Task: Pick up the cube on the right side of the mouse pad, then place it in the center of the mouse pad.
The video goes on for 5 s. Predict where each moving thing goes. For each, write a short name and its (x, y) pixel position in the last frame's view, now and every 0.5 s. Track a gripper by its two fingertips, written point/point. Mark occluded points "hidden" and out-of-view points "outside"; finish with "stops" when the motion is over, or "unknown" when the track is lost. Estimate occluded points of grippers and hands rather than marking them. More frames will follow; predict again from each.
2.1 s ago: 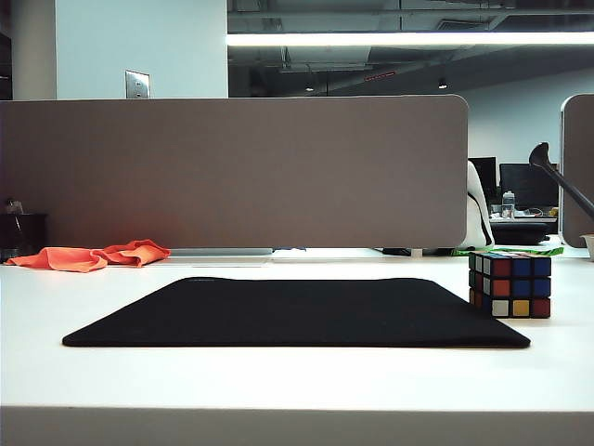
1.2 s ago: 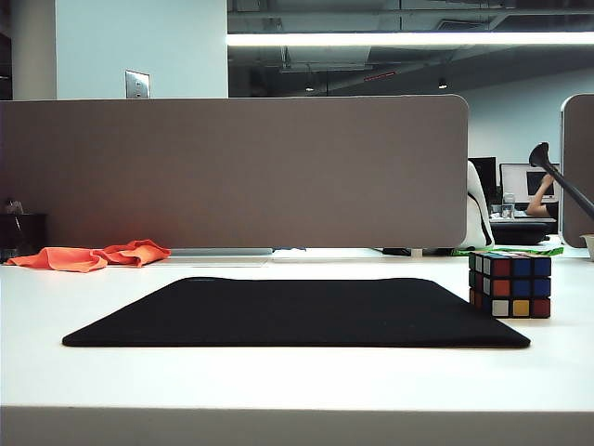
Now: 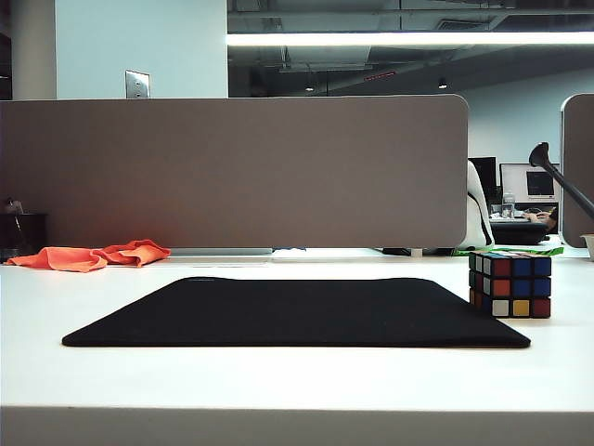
Rubik's cube: (510, 285) (510, 285) (510, 285) (510, 285) (510, 285) (510, 285) (510, 285) (512, 285) (513, 285) (508, 278) (480, 245)
robot's right gripper: outside outside (526, 124)/(530, 123) (515, 193)/(535, 191) (476, 199)/(558, 200) (476, 232)/(558, 232) (467, 249)/(547, 250) (462, 265)/(542, 267) (467, 279)/(549, 284) (478, 280)/(536, 284) (475, 271)/(529, 276)

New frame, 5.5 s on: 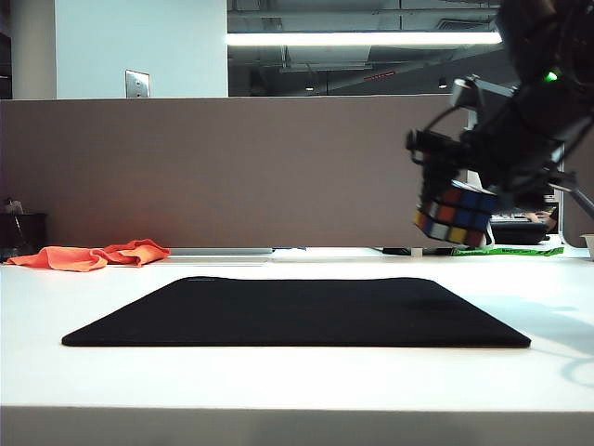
Rubik's cube: (455, 214) (368, 211) (302, 213) (296, 226) (302, 239) (304, 257) (303, 257) (305, 263) (306, 270) (305, 272) (302, 274)
robot's right gripper: (419, 199)/(464, 212) (341, 170)/(385, 183) (259, 206)/(307, 213) (275, 221)/(324, 231) (278, 235)/(327, 244) (278, 249)/(328, 257) (276, 249)/(325, 256) (278, 249)/(327, 256) (287, 254)/(336, 260) (276, 263)/(325, 271) (273, 262)/(328, 271)

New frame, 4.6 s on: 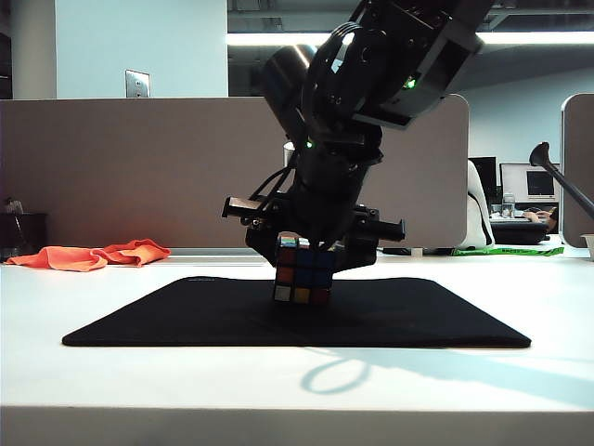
robot's right gripper: (276, 263)/(325, 270) (267, 260)/(332, 270) (263, 233)/(332, 247) (350, 118)/(354, 118) (429, 83)/(433, 83) (564, 98)/(567, 98) outside outside outside outside outside

